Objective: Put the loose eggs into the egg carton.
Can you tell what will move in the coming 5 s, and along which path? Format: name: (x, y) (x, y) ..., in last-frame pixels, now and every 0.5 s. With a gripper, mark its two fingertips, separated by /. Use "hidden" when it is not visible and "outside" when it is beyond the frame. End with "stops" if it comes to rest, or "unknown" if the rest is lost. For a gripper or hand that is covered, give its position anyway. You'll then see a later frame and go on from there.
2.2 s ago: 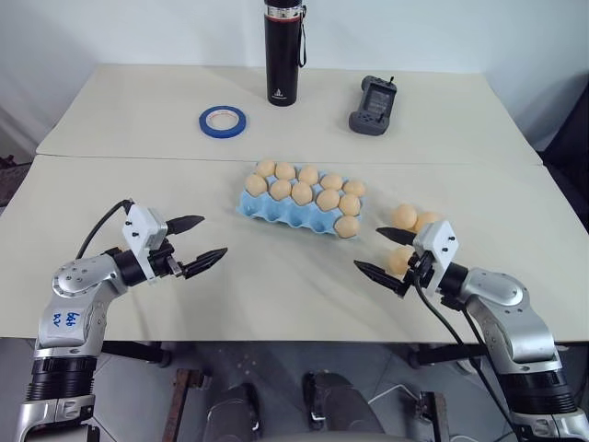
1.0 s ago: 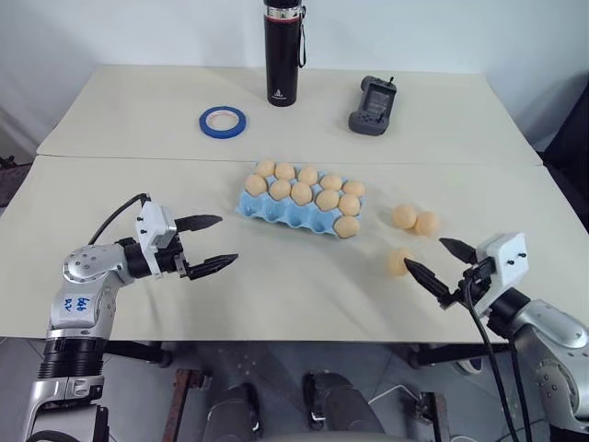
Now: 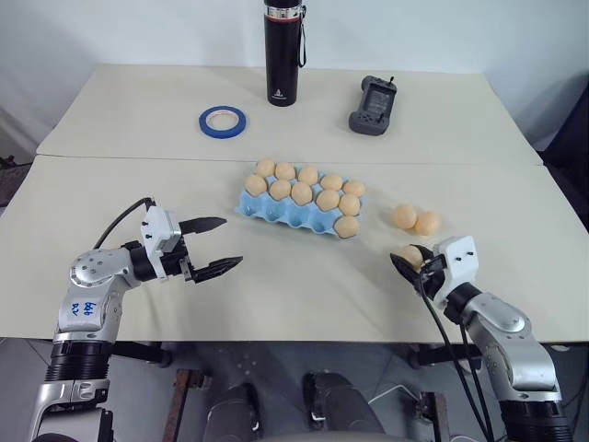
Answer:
tan egg: (410, 258) (381, 223) (328, 209) (322, 217) stops
tan egg: (404, 216) (405, 216) (406, 216) (403, 216) (403, 216) (403, 216) (397, 216) (392, 213) (387, 209) stops
left gripper: (227, 220)/(244, 257) (225, 221)/(242, 257) (223, 217)/(241, 253) (221, 215)/(239, 251) (218, 214)/(236, 249) (216, 212)/(235, 247) (216, 215)/(235, 250) (214, 212)/(234, 247) (211, 208)/(231, 243) (209, 211)/(224, 250) (204, 212)/(216, 254)
right gripper: (411, 244)/(389, 254) (383, 210)/(361, 222) (332, 194)/(309, 211) (348, 196)/(319, 221) (407, 210)/(373, 231) (452, 210)/(414, 225) (449, 205)/(411, 218) (440, 206)/(404, 218) (432, 208)/(397, 218) (425, 208)/(395, 216) (425, 202)/(403, 207)

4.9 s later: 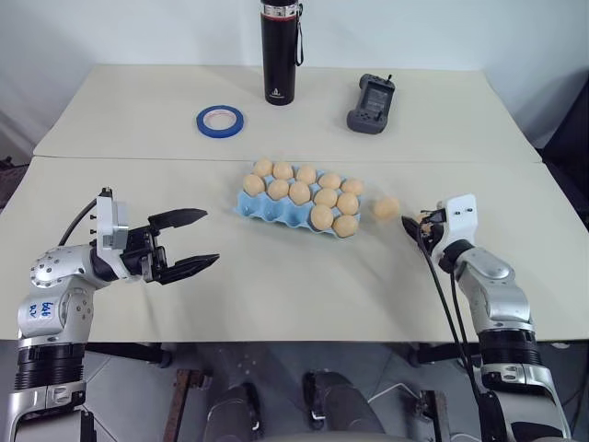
tan egg: (322, 217) (318, 217) (314, 217) (312, 217) (311, 217) (310, 217) (308, 217) (307, 216) (306, 216) (306, 216) hidden
tan egg: (427, 224) (368, 197) (317, 188) (304, 198) (291, 208) (285, 212) (283, 211) (281, 211) (281, 211) (281, 211) hidden
tan egg: (386, 209) (382, 206) (380, 204) hidden hidden (371, 202) (370, 202) (369, 202) (375, 189) (324, 174) (270, 178)
left gripper: (208, 213)/(220, 255) (185, 216)/(199, 258) (174, 220)/(188, 262) (180, 221)/(192, 265) (186, 222)/(196, 268) (193, 224)/(202, 272) (198, 225)/(207, 273) (204, 226)/(212, 273) (205, 224)/(214, 271) (196, 218)/(207, 263) (183, 216)/(197, 260)
right gripper: (424, 211)/(401, 216) (366, 184)/(345, 194) (324, 169)/(303, 183) (330, 164)/(305, 181) (336, 159)/(307, 179) (378, 158)/(344, 176) (381, 175)/(347, 189) (383, 191)/(350, 201) (388, 183)/(358, 190) (337, 169)/(308, 179) (282, 172)/(254, 187)

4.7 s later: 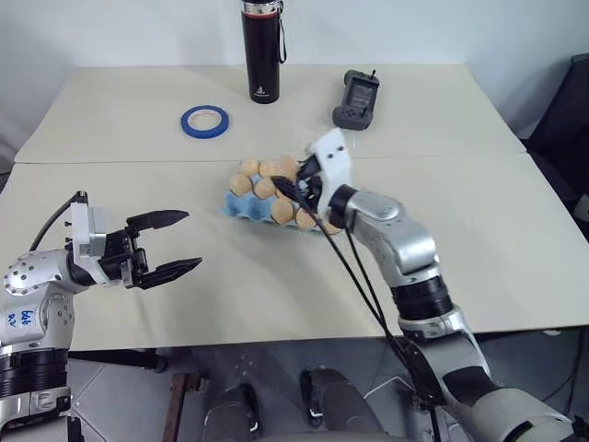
tan egg: (306, 216) hidden hidden (306, 216) (310, 217) (315, 218) (318, 219) (321, 219) (329, 219) stops
tan egg: (281, 211) hidden hidden (281, 211) (285, 211) (290, 212) (293, 213) (296, 213) (304, 213) stops
tan egg: (287, 169) (258, 184) (257, 202) (257, 207) (261, 207) (266, 207) (269, 207) (272, 207) (280, 206) stops
tan egg: hidden hidden hidden (102, 272) (106, 268) (112, 264) (115, 262) (121, 261) (143, 203) (183, 202) (224, 202)
left gripper: (190, 214)/(202, 259) (178, 217)/(194, 261) (175, 216)/(192, 259) (134, 192)/(172, 229) (98, 212)/(145, 234) (67, 245)/(119, 248) (67, 253)/(118, 247) (102, 258)/(144, 252) (124, 202)/(161, 199) (172, 190)/(203, 197) (220, 179)/(245, 196)
right gripper: (299, 165)/(271, 177) (270, 177)/(242, 194) (258, 174)/(231, 201) (308, 179)/(286, 212) (331, 195)/(318, 231) (344, 214)/(339, 253) (351, 224)/(351, 265) (351, 217)/(350, 257) (359, 218)/(355, 259) (367, 214)/(357, 252) (375, 210)/(359, 246)

